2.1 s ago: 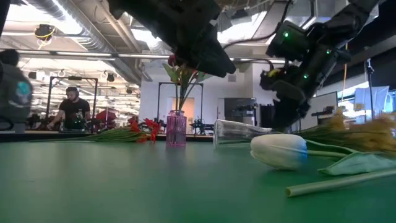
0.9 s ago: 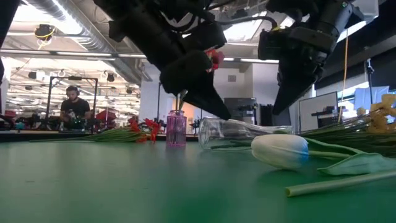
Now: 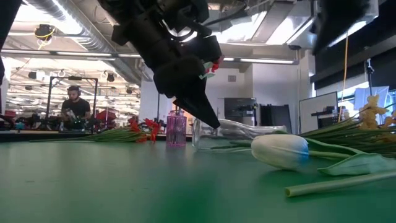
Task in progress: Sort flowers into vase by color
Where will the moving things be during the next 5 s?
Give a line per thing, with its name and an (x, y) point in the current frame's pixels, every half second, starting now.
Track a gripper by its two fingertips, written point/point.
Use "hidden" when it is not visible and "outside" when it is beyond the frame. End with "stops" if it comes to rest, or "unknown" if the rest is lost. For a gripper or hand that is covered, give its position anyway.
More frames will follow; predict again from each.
clear glass vase: (235, 136) (233, 136) (232, 135) (232, 135) (231, 135) (224, 135) (220, 136) (215, 135) (211, 135) (212, 135) (219, 133)
robot's left gripper: (214, 126)/(217, 129) (211, 129)/(212, 132) (224, 96)/(227, 96) (230, 127)/(232, 132) (226, 135)/(229, 139) (216, 141)/(216, 145) (219, 137)/(219, 140) (231, 104)/(232, 109) (255, 97)/(258, 96) (233, 153)/(236, 163) (238, 146)/(245, 153)
robot's right gripper: (312, 53)/(312, 54) (355, 55)/(340, 65) (353, 59)/(336, 68) (346, 55)/(330, 66) (347, 54)/(329, 65) (349, 53)/(331, 65) (347, 50)/(329, 63) (347, 49)/(329, 63) (345, 49)/(327, 62) (341, 47)/(325, 61) (346, 44)/(328, 60)

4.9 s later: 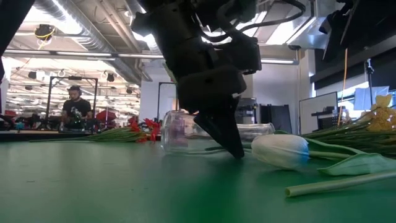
clear glass vase: (213, 135) (243, 124) (256, 114) (266, 89) (272, 62) (267, 38) (225, 27) (193, 28) (186, 16) (197, 7) (199, 3)
yellow flower bunch: (348, 133) (350, 131) (352, 117) (355, 79) (356, 43) (346, 15) (298, 2) (251, 2) hidden hidden hidden
robot's left gripper: (236, 148)/(241, 156) (261, 132)/(272, 137) (274, 120)/(288, 122) (292, 100)/(309, 97) (289, 55)/(306, 47) (294, 39)/(312, 29) (244, 18)/(254, 2) (211, 19)/(217, 3) outside outside outside
robot's right gripper: (346, 46)/(328, 61) (354, 2)/(333, 26) outside/(345, 10) outside/(342, 8) outside outside outside outside outside outside outside

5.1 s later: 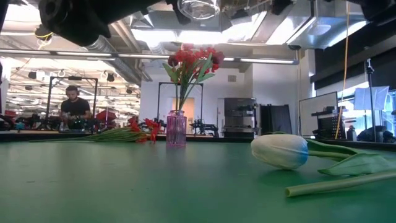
clear glass vase: (199, 2) (203, 5) (206, 7) (208, 9) (222, 19) (239, 46) (251, 87) (260, 107) (265, 114) stops
yellow flower bunch: hidden hidden hidden hidden hidden (239, 8) (248, 25) (257, 42) (261, 50) (264, 54) (266, 54)
robot's left gripper: outside outside outside outside outside outside outside (201, 16)/outside (202, 15)/outside (202, 16)/outside (202, 19)/outside
robot's right gripper: outside outside outside outside outside (220, 5)/(220, 17) (227, 53)/(229, 61) (239, 85)/(242, 89) (244, 96)/(248, 100) (247, 104)/(251, 109) (247, 103)/(251, 108)

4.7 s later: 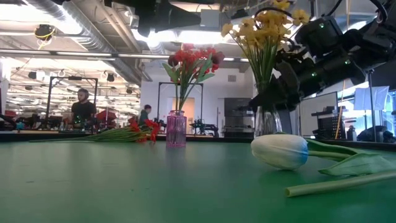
robot's left gripper: (202, 18)/outside (203, 20)/(216, 0) (204, 22)/(217, 2) (203, 25)/(216, 6) (203, 25)/(216, 6) (203, 26)/(216, 7) (203, 29)/(216, 11) (203, 30)/(215, 12) (202, 34)/(215, 16) (205, 33)/(216, 11) (205, 32)/(215, 9)
robot's right gripper: (247, 103)/(251, 109) (247, 103)/(250, 108) (247, 101)/(249, 108) (250, 84)/(252, 94) (259, 72)/(260, 86) (280, 64)/(277, 84) (327, 53)/(312, 89) (355, 2)/(325, 49) outside/(380, 9) outside outside

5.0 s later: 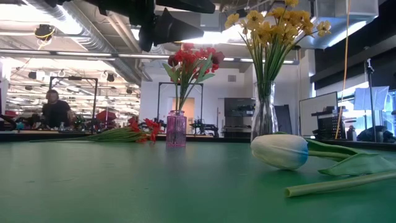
white tulip with green stem: (356, 180) (356, 180) (356, 180) (349, 172) (339, 124) (329, 57) (333, 29) (327, 26) (322, 22) (322, 22) (312, 22)
robot's left gripper: (205, 32)/(215, 9) (203, 38)/(213, 14) (202, 39)/(213, 15) (202, 40)/(213, 16) (207, 36)/(214, 4) outside (254, 13)/outside (256, 24)/outside (249, 34)/(260, 1) (251, 24)/(255, 14) (252, 22)/(252, 22)
robot's right gripper: outside outside outside outside outside outside (335, 34)/(332, 35) (308, 31)/(307, 32) stops

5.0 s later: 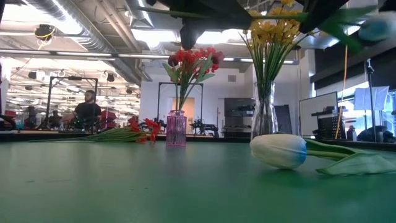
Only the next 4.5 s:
white tulip with green stem: (312, 22) hidden hidden hidden hidden hidden hidden hidden hidden (297, 4)
robot's left gripper: (252, 22)/(252, 22) (242, 37)/(242, 37) outside outside outside outside outside outside outside outside
robot's right gripper: (309, 30)/(305, 32) outside outside outside outside outside outside outside outside outside

